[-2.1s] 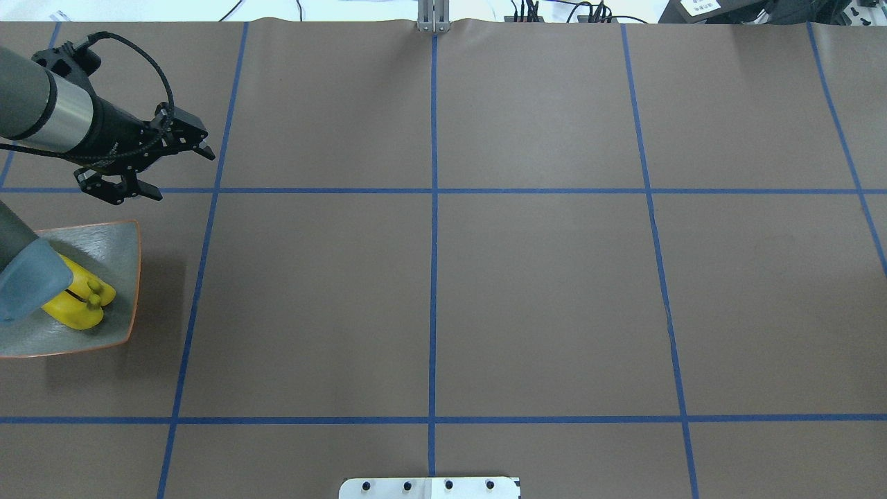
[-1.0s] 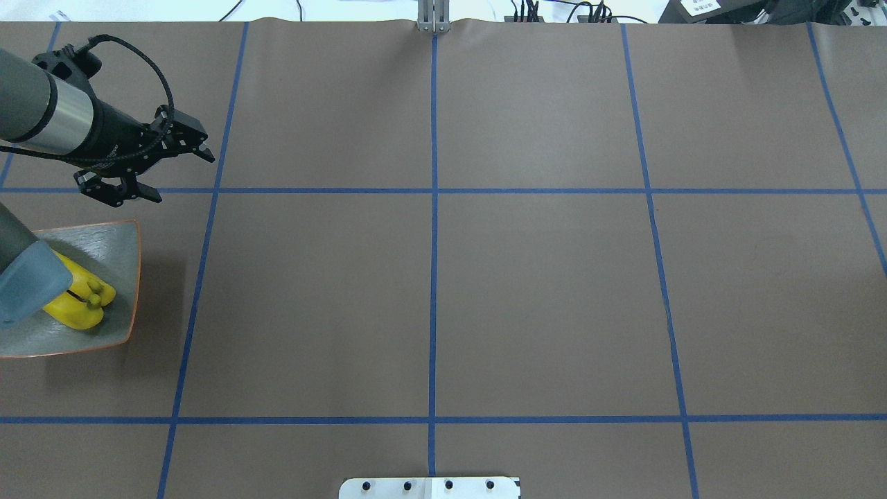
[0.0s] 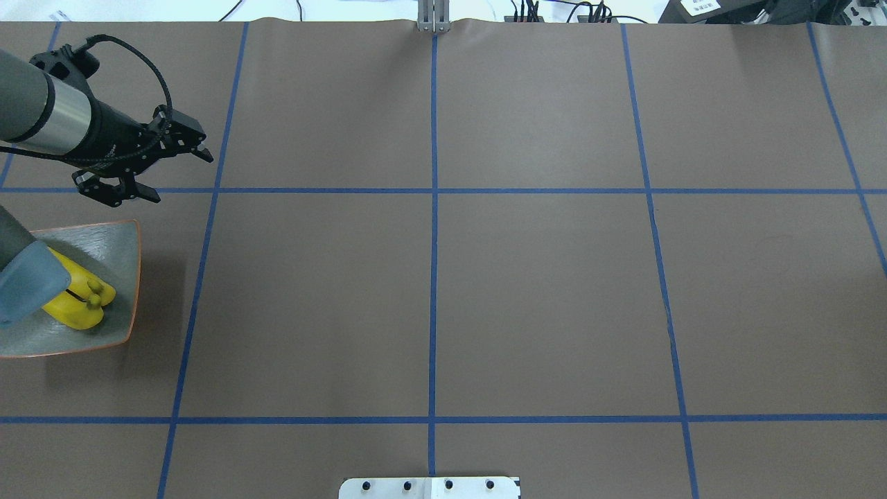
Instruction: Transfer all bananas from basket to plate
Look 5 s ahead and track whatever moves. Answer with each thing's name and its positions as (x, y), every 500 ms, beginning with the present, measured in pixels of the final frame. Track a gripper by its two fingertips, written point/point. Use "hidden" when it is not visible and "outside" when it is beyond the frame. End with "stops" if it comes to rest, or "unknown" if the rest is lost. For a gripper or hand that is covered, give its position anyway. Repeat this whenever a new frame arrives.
curved yellow banana: hidden hidden hidden hidden hidden hidden hidden (789, 44) (634, 63) (526, 97) (452, 135)
robot's left gripper: (159, 194)/(207, 158) (159, 193)/(207, 157) (161, 193)/(209, 156) (163, 193)/(211, 156) (165, 192)/(213, 156) (174, 189)/(221, 153) (215, 163)/(260, 128) (236, 150)/(278, 117) (262, 132)/(304, 98) (296, 120)/(332, 83) (337, 128)/(371, 94)
robot's right gripper: outside outside outside outside outside outside outside (770, 50)/(788, 58) (611, 68)/(628, 80) (496, 115)/(511, 127) (420, 154)/(438, 165)

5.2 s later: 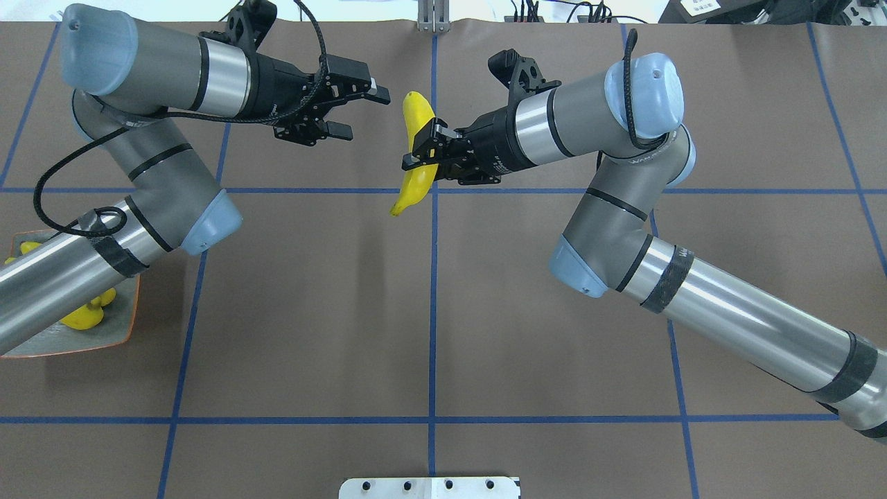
curved yellow banana: (417, 152) (409, 159) (400, 154) (393, 153) (393, 158) (339, 157) (247, 150) (179, 171) (158, 218) (125, 238) (109, 246)
robot's left gripper: (351, 131)/(386, 99) (371, 142)/(406, 113) (378, 151)/(413, 123) (385, 151)/(414, 127) (399, 152)/(413, 140) (382, 154)/(395, 142) (260, 139)/(272, 126) (180, 158)/(194, 142) (149, 202)/(166, 189) (117, 224)/(138, 215) (101, 232)/(122, 223)
robot's right gripper: (405, 166)/(423, 176) (395, 173)/(414, 181) (385, 166)/(405, 174) (379, 169)/(398, 177) (377, 171)/(399, 178) (418, 180)/(458, 195) (498, 165)/(536, 182) (527, 163)/(563, 180) (532, 169)/(569, 185) stops

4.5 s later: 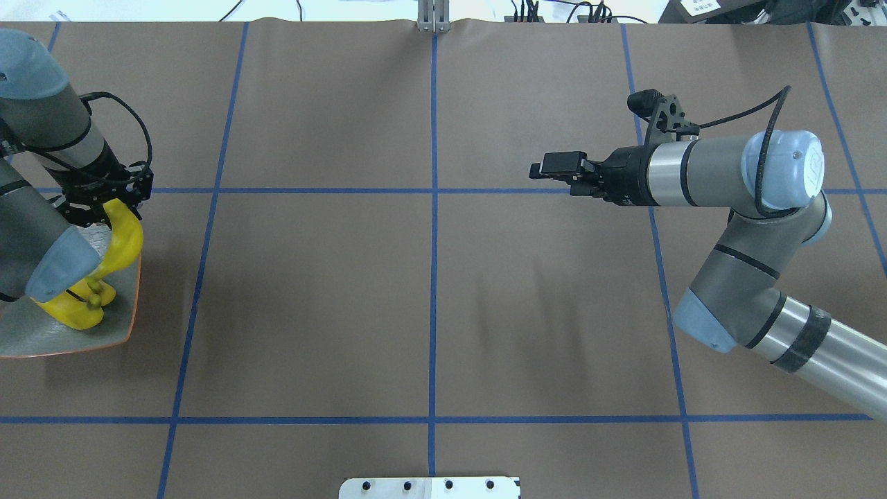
curved yellow banana: (122, 240) (108, 247) (94, 254) (90, 255) (87, 256) stops
robot's left gripper: (115, 225)/(136, 216) (99, 233)/(120, 224) (85, 240)/(106, 231) (75, 247)/(101, 234) (54, 251)/(112, 224) (102, 210)/(160, 184) (146, 177)/(201, 154) (155, 169)/(211, 150) (159, 167)/(215, 148) (167, 166)/(222, 144) (168, 165)/(222, 143)
robot's right gripper: (532, 173)/(569, 189) (532, 173)/(569, 189) (531, 173)/(568, 189) (531, 173)/(568, 189) (532, 173)/(569, 189) (596, 157)/(633, 172) (778, 133)/(818, 144) outside outside outside outside

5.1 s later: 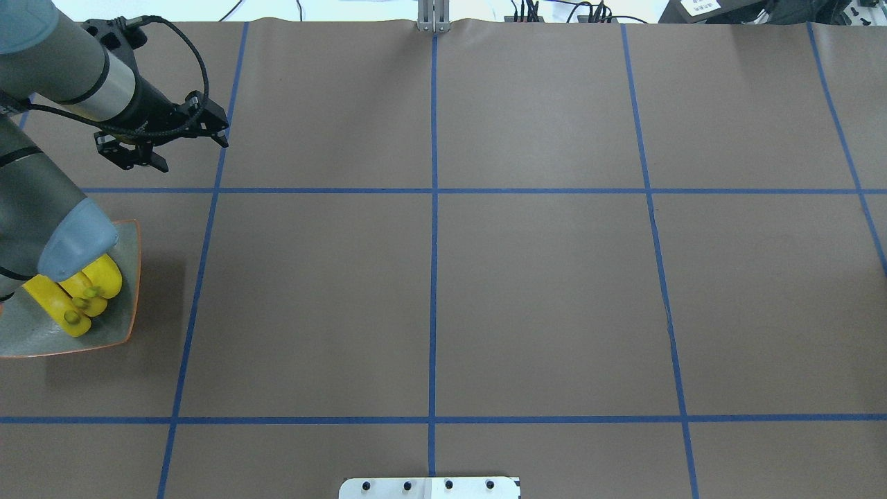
robot's left gripper: (168, 165)/(222, 143) (168, 164)/(223, 142) (167, 163)/(221, 141) (164, 163)/(219, 141) (164, 162)/(219, 140) (164, 161)/(219, 137) (164, 160)/(219, 136) (170, 161)/(225, 138) (203, 152)/(253, 130) (252, 139)/(297, 114) (309, 161)/(345, 134)
robot's right gripper: outside outside outside outside outside outside outside outside (834, 105)/(858, 111) (639, 117)/(658, 127) (512, 168)/(531, 175)

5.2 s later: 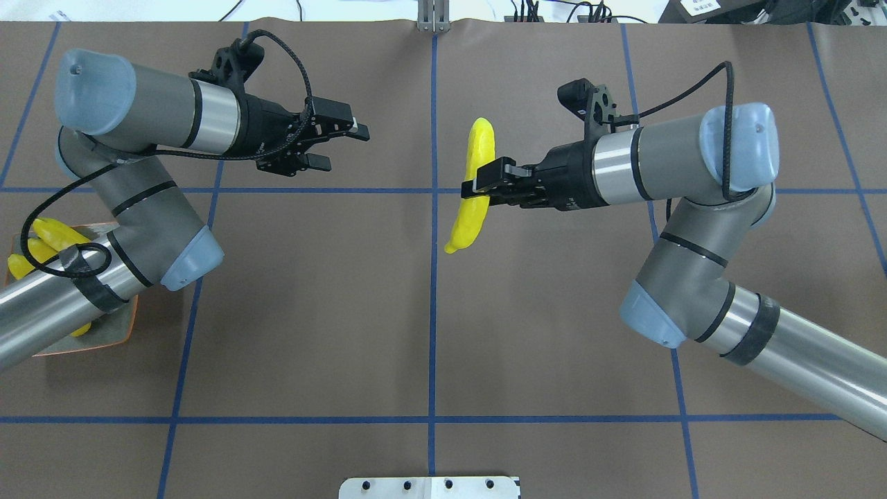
long yellow banana: (474, 187) (437, 198) (413, 206) (403, 205) (401, 201) (401, 203) (351, 180) (245, 192) (151, 194) (138, 217) (125, 239)
robot's left gripper: (330, 162)/(364, 135) (367, 166)/(400, 140) (388, 182)/(420, 156) (396, 189)/(427, 163) (411, 184)/(426, 171) (412, 186)/(425, 173) (364, 164)/(376, 150) (247, 175)/(257, 160) (157, 172)/(168, 156) (106, 180)/(126, 166) (107, 222)/(129, 211)
robot's right gripper: (464, 190)/(483, 197) (417, 201)/(437, 210) (399, 214)/(419, 221) (390, 209)/(410, 217) (389, 205)/(409, 212) (394, 196)/(429, 211) (462, 188)/(494, 205) (569, 154)/(596, 174) (614, 149)/(640, 170) (625, 147)/(652, 168) (633, 145)/(660, 167)

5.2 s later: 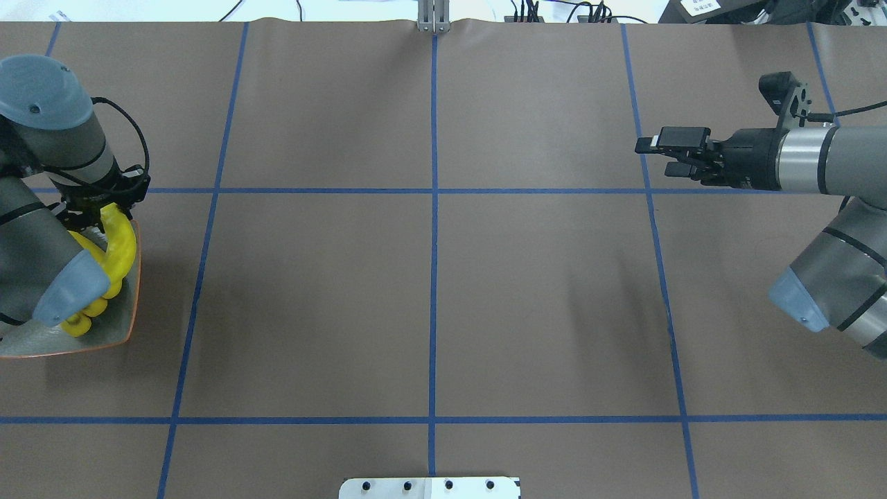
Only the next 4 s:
long yellow banana: (119, 249) (107, 245) (105, 248) (99, 244) stops
robot's left gripper: (103, 226)/(125, 215) (89, 222)/(111, 211) (84, 223)/(107, 211) (60, 227)/(110, 203) (54, 204)/(113, 179) (29, 150)/(95, 141) outside/(27, 122) outside outside
robot's right gripper: (636, 147)/(663, 168) (637, 145)/(664, 167) (640, 147)/(667, 168) (645, 150)/(672, 171) (673, 132)/(700, 153) (755, 103)/(794, 115) (823, 96)/(875, 100) (865, 110)/outside outside

